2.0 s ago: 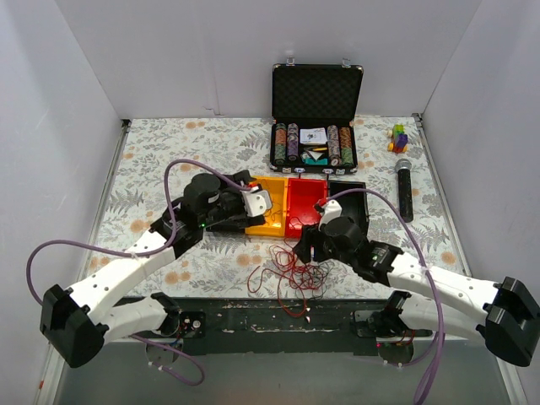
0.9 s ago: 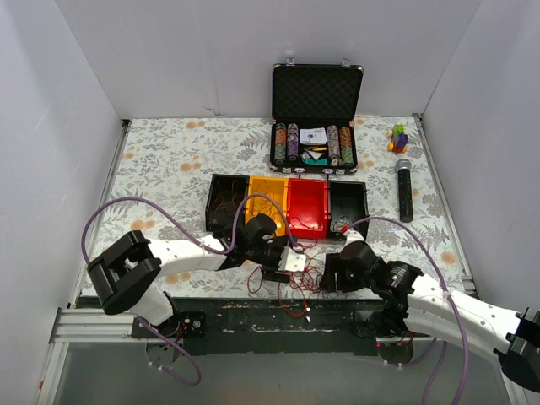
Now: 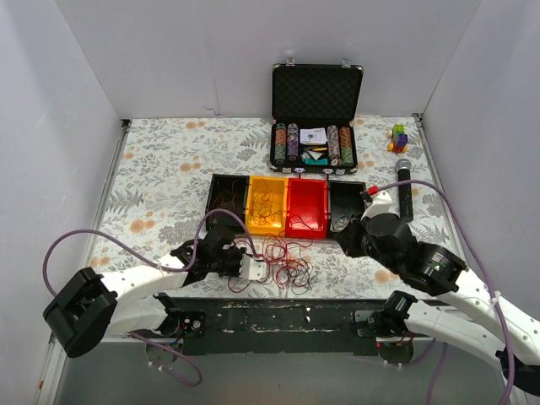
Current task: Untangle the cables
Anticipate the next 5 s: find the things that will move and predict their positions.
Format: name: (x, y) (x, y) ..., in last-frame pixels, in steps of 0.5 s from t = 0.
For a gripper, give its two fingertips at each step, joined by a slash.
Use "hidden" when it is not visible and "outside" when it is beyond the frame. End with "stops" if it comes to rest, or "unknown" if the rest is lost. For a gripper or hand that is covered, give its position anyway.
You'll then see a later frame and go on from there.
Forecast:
thin black cable: (298, 275) (298, 275) (298, 275) (298, 275) (301, 271) (305, 263) (306, 256) (302, 249) (300, 246) (304, 249) (304, 249)
long red cable: (284, 261) (284, 261) (285, 262) (286, 263) (287, 264) (290, 264) (292, 261) (293, 255) (293, 251) (296, 255) (298, 255)
robot's left gripper: (244, 262)/(244, 264) (239, 255)/(239, 257) (254, 242)/(254, 247) (273, 253)/(271, 262) (297, 245)/(294, 261) (303, 245)/(303, 250) (292, 247)/(291, 258) (282, 252)/(279, 276) (283, 234)/(283, 264) (275, 222)/(282, 256) (289, 240)/(293, 268)
robot's right gripper: (336, 235)/(336, 235) (323, 256)/(334, 254) (311, 268)/(320, 265) (307, 267)/(314, 265) (313, 256)/(313, 256) (315, 239)/(315, 239) (331, 216)/(331, 216) (331, 212)/(331, 212) (337, 195)/(337, 195) stops

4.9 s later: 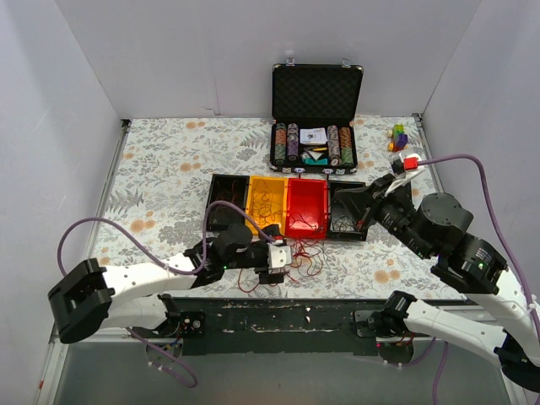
thin black cable: (304, 249) (304, 249) (304, 249) (291, 254) (292, 268) (302, 268) (306, 266) (305, 267) (304, 267) (307, 263) (315, 254)
long red cable: (298, 255) (297, 255) (298, 255) (285, 253) (276, 258) (283, 259) (283, 260) (283, 260) (283, 260) (286, 257) (291, 253)
short red cable: (261, 272) (261, 272) (261, 272) (251, 269) (242, 273) (242, 280) (245, 276) (245, 276) (245, 276) (249, 273) (257, 267)
robot's left gripper: (286, 240)/(289, 272) (296, 226)/(301, 243) (299, 243)/(299, 244) (274, 251)/(274, 253) (242, 281)/(242, 283) (271, 242)/(271, 244) (278, 239)/(279, 241) (279, 238)/(279, 240) (280, 238)/(280, 239) (276, 227)/(278, 259) (271, 255)/(272, 275)
robot's right gripper: (336, 191)/(336, 191) (336, 193)/(336, 193) (336, 191)/(336, 191) (352, 176)/(352, 176) (433, 131)/(433, 131) (323, 225)/(332, 220) (290, 236)/(300, 226) (283, 252)/(290, 242) (286, 245)/(286, 245) (294, 234)/(294, 234) (301, 225)/(301, 225)

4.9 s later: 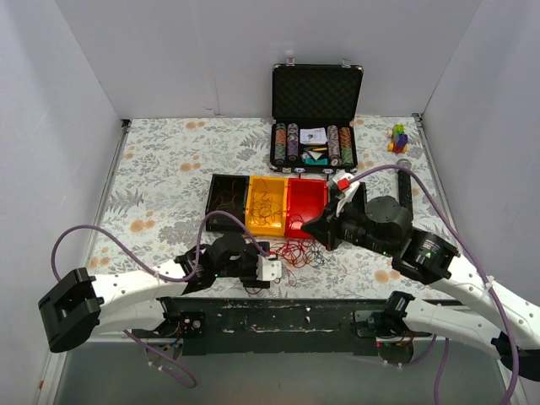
thin black cable: (314, 255) (319, 250) (341, 195) (378, 201) (329, 173) (341, 175) (346, 167) (348, 179) (350, 189) (348, 198) (346, 208)
robot's left gripper: (270, 254)/(271, 276) (261, 274)/(261, 275) (243, 281)/(242, 282) (250, 261)/(249, 266) (252, 198)/(252, 225) (205, 184)/(211, 213) (202, 190)/(206, 218) (203, 193)/(206, 221) (205, 194)/(207, 222) stops
robot's right gripper: (301, 226)/(301, 226) (313, 203)/(313, 203) (353, 141)/(353, 141) (364, 121)/(364, 121) (341, 128)/(341, 128) (346, 119)/(346, 119) (357, 99)/(357, 99) (355, 112)/(355, 112) (362, 130)/(362, 130) (350, 160)/(350, 160) (347, 193)/(347, 193)

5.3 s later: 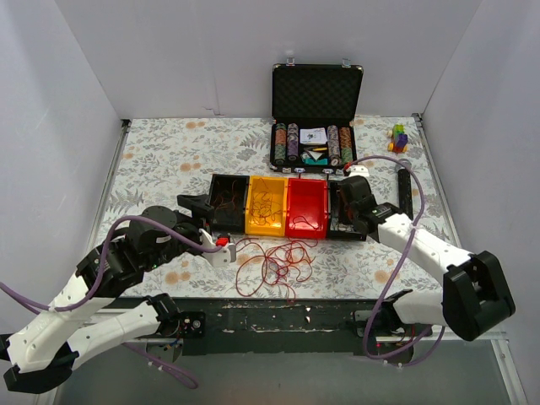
long red cable: (288, 262) (288, 262) (287, 263) (285, 264) (282, 266) (283, 242) (284, 210) (285, 178) (296, 195) (305, 213) (305, 216)
robot's right gripper: (345, 213)/(345, 213) (329, 193)/(354, 191) (290, 260)/(309, 245) (274, 278)/(291, 261) (280, 270)/(280, 270) (274, 209)/(274, 209) (290, 175)/(290, 175) (296, 174)/(296, 174) (308, 184)/(308, 184) (312, 193)/(312, 193) (306, 201)/(306, 201)

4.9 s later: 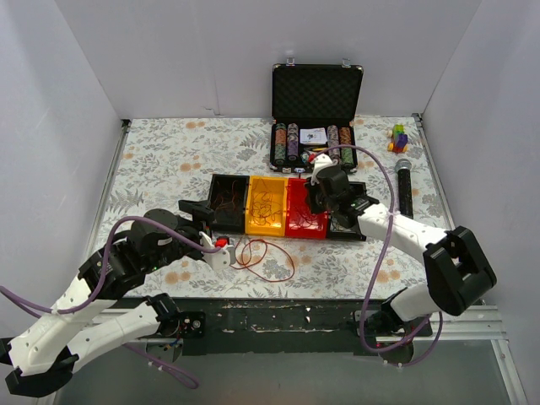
short red cable: (262, 259) (262, 259) (262, 259) (262, 259) (262, 259) (259, 261) (254, 263) stops
robot's left gripper: (210, 202)/(212, 230) (209, 202)/(212, 230) (209, 202)/(212, 229) (209, 200)/(212, 228) (208, 200)/(211, 228) (205, 200)/(209, 228) (205, 200)/(208, 228) (204, 201)/(208, 229) (202, 201)/(206, 229) (197, 195)/(203, 224) (188, 191)/(199, 222)
robot's right gripper: (307, 200)/(307, 200) (304, 206)/(304, 206) (300, 198)/(310, 194) (289, 198)/(304, 190) (250, 271)/(264, 253) (230, 271)/(242, 253) (243, 275)/(253, 261) (244, 274)/(251, 262) (246, 279)/(254, 262) (241, 272)/(246, 253) (245, 278)/(250, 260)

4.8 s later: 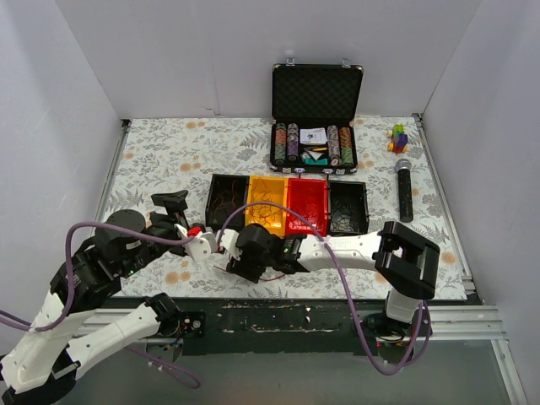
short red cable: (251, 265) (250, 265) (254, 254) (266, 229) (279, 203) (290, 193) (299, 207) (304, 215) stops
robot's left gripper: (188, 191)/(199, 222) (188, 191)/(199, 222) (188, 191)/(199, 222) (189, 191)/(199, 222) (190, 191)/(200, 222) (190, 192)/(200, 223) (191, 192)/(200, 223) (192, 192)/(201, 223) (193, 192)/(202, 223) (193, 192)/(203, 225) (214, 174)/(238, 204)
robot's right gripper: (242, 273)/(247, 255) (245, 279)/(250, 262) (242, 267)/(243, 263) (248, 257)/(248, 257) (269, 190)/(269, 190) (296, 190)/(296, 190) (295, 204)/(295, 204) (294, 212)/(294, 212) (287, 188)/(297, 185) (306, 204)/(317, 202) (300, 208)/(323, 201)

